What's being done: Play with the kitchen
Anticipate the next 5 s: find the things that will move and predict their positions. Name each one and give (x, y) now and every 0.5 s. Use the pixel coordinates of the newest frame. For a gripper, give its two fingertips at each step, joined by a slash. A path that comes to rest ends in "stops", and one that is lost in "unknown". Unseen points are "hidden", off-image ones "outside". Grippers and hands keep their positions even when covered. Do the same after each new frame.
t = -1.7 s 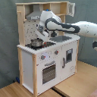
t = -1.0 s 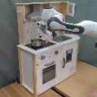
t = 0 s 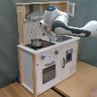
gripper: (44, 35)/(50, 41) (47, 35)/(53, 41) (50, 34)/(56, 40) (53, 33)/(59, 39) (57, 32)/(63, 39) (59, 32)/(65, 40) (60, 33)/(67, 40) (61, 33)/(68, 41) (60, 35)/(67, 42) (57, 37)/(65, 43) (54, 41)/(61, 46)

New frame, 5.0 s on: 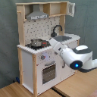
gripper: (54, 41)/(61, 46) (52, 43)/(59, 47) (52, 47)/(59, 50) (54, 53)/(61, 53) (58, 58)/(63, 56) (59, 59)/(64, 57) (58, 60)/(63, 58) (58, 59)/(62, 58) (56, 59)/(61, 58) (55, 59)/(59, 59) (54, 58)/(58, 60)

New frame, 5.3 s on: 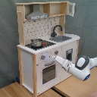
gripper: (54, 57)/(57, 60) (52, 56)/(55, 60) (50, 55)/(53, 60) (47, 54)/(50, 60) (44, 55)/(47, 61) (42, 55)/(44, 61) (43, 58)/(43, 58) stops

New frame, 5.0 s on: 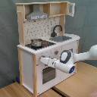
gripper: (43, 58)/(43, 58) (43, 58)/(43, 58) (43, 58)/(43, 58) (41, 59)/(44, 57) (41, 60)/(46, 57) (44, 60)/(49, 57) (48, 61)/(53, 58) (50, 60)/(55, 56) (53, 59)/(59, 56) (56, 57)/(62, 54) (58, 53)/(64, 51)

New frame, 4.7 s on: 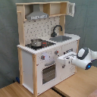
gripper: (57, 56)/(63, 53) (57, 53)/(63, 51) (55, 53)/(61, 51) (53, 53)/(59, 51) (56, 52)/(56, 52) stops

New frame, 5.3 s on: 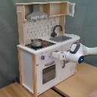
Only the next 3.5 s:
gripper: (56, 52)/(56, 52) (56, 52)/(56, 52) (56, 52)/(56, 52) (56, 52)/(56, 52) (56, 52)/(56, 52) (56, 53)/(56, 53) (54, 50)/(58, 55) (55, 51)/(58, 57)

